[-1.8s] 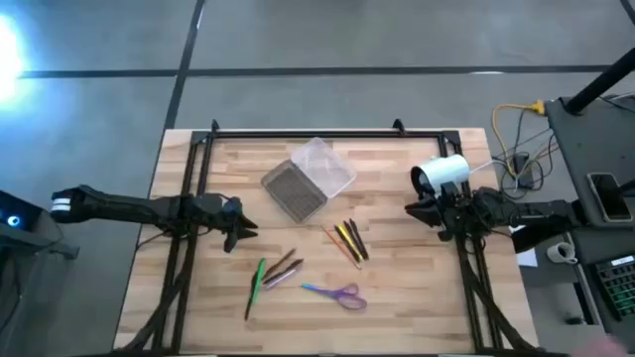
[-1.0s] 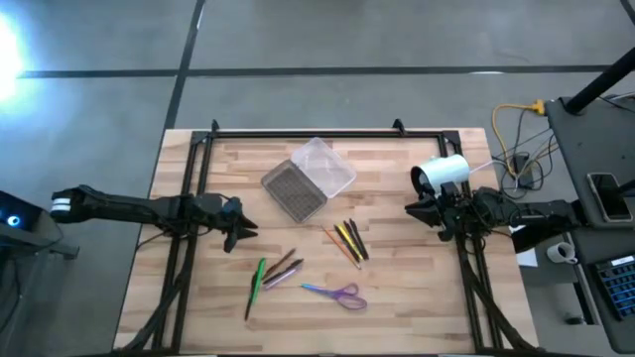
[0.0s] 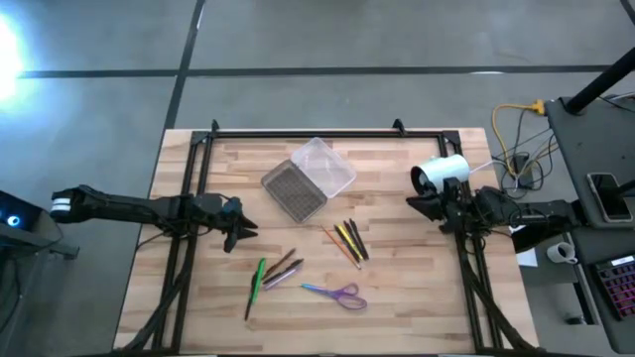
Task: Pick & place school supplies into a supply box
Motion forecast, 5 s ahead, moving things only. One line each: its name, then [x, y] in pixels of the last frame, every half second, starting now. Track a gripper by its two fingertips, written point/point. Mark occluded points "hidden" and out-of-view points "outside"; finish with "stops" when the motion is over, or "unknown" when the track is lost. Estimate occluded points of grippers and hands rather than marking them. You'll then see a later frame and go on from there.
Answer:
robot's right gripper: [407, 201]/[406, 200] [406, 195]/[405, 195] [389, 243]/[390, 241] [367, 277]/[369, 266] [356, 286]/[358, 272] [355, 299]/[355, 284] [352, 299]/[353, 286] [344, 300]/[344, 287] [329, 301]/[332, 289] [323, 303]/[327, 290] [324, 303]/[327, 290]

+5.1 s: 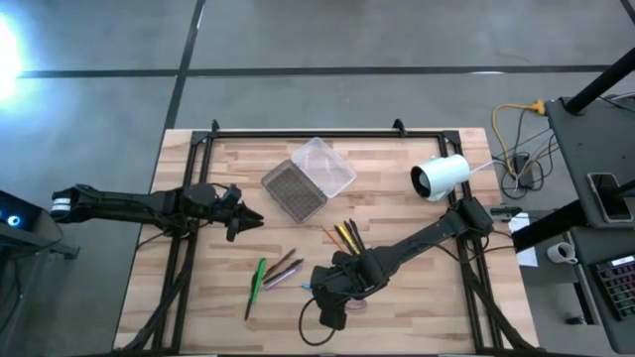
purple scissors: [337, 296] [337, 296] [337, 296] [337, 296] [337, 296] [337, 296] [337, 296] [333, 287] [327, 257] [330, 187] [330, 164]
robot's right gripper: [324, 303]/[327, 290] [342, 284]/[342, 270] [339, 269]/[341, 257] [335, 271]/[340, 259] [347, 296]/[349, 283] [351, 306]/[352, 294] [350, 301]/[351, 292] [348, 291]/[349, 288] [338, 268]/[340, 266] [337, 186]/[339, 184] [335, 169]/[337, 167]

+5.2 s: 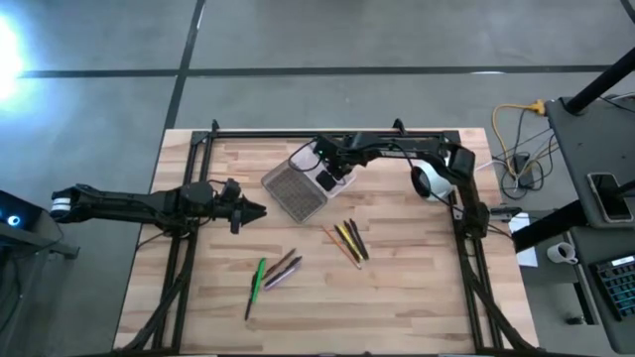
purple scissors: [329, 168] [328, 173] [328, 175] [328, 175] [329, 176] [333, 185] stops
robot's right gripper: [335, 172]/[336, 171] [338, 182]/[340, 180] [333, 180]/[336, 179] [330, 179]/[336, 178] [335, 193]/[341, 190] [334, 206]/[340, 203] [347, 206]/[352, 201] [365, 236]/[370, 232] [357, 236]/[362, 232] [355, 238]/[359, 235] [357, 232]/[358, 232]

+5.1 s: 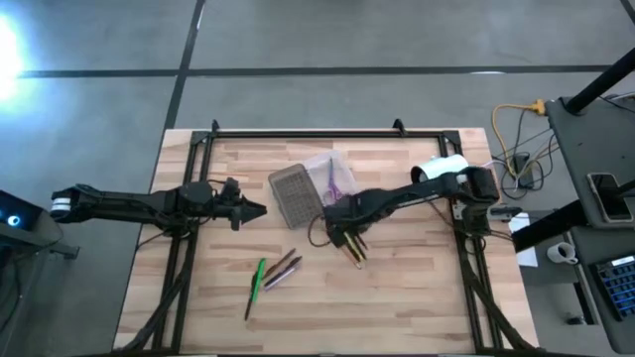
black pen: [355, 231] [346, 198] [345, 184] stops
robot's left gripper: [266, 209]/[267, 212] [267, 209]/[267, 212] [266, 209]/[267, 211] [267, 208]/[267, 210] [254, 220]/[256, 222] [243, 252]/[249, 255] [245, 274]/[253, 278] [244, 281]/[251, 284] [250, 284]/[257, 287] [249, 283]/[256, 287] [247, 263]/[254, 266]
robot's right gripper: [351, 228]/[352, 228] [341, 182]/[341, 182] [339, 180]/[342, 179] [329, 178]/[338, 172] [344, 199]/[354, 194] [357, 221]/[366, 214] [357, 220]/[365, 211] stops

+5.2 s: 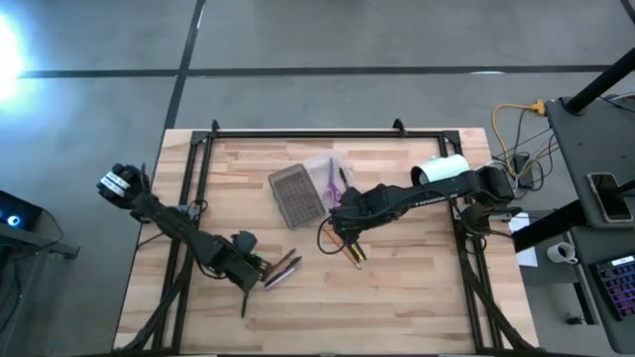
green pen: [250, 276] [242, 275] [243, 275] [243, 275] [243, 275] [250, 267] [290, 219] [326, 179] [334, 175] [337, 178] [340, 181]
black pen: [246, 295] [221, 289] stops
robot's left gripper: [254, 263]/[261, 266] [247, 262]/[254, 266] [248, 265]/[255, 269] [240, 272]/[247, 277] [239, 274]/[244, 277] [249, 271]/[249, 271] [296, 224]/[296, 224] [327, 174]/[327, 174] [336, 174]/[337, 174] [332, 176]/[337, 172] [281, 213]/[288, 219]
robot's right gripper: [354, 218]/[363, 210] [354, 219]/[363, 210] [356, 220]/[364, 211] [357, 221]/[365, 212] [357, 221]/[365, 212] [359, 209]/[367, 203] [367, 200]/[375, 195] [369, 197]/[376, 194] [380, 198]/[389, 196] stops

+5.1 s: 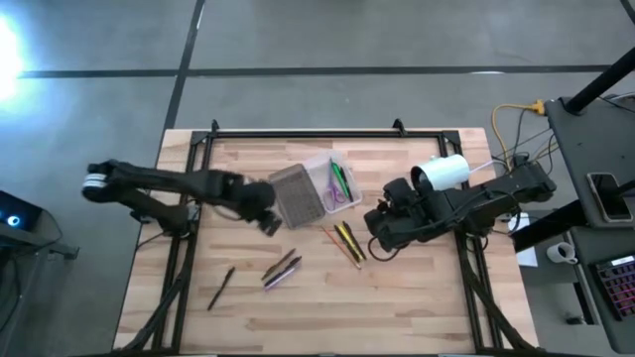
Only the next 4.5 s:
black pen: [354, 240] [354, 240] [354, 240] [354, 240] [355, 240] [356, 240] [357, 240] [353, 224] [348, 204] [342, 183]
robot's left gripper: [266, 218]/[273, 223] [238, 244]/[246, 249] [239, 241]/[246, 246] [239, 241]/[246, 246] [239, 241]/[247, 246] [239, 241]/[247, 246] [240, 240]/[247, 245] [240, 240]/[247, 245] [241, 236]/[248, 241] [243, 235]/[250, 240]
robot's right gripper: [379, 200]/[387, 195] [368, 230]/[374, 224] [358, 245]/[362, 241] [352, 243]/[358, 238] [354, 240]/[357, 237] [355, 237]/[359, 234] [356, 241]/[359, 238] [350, 231]/[351, 231] [334, 192]/[334, 192] [329, 180]/[336, 176]

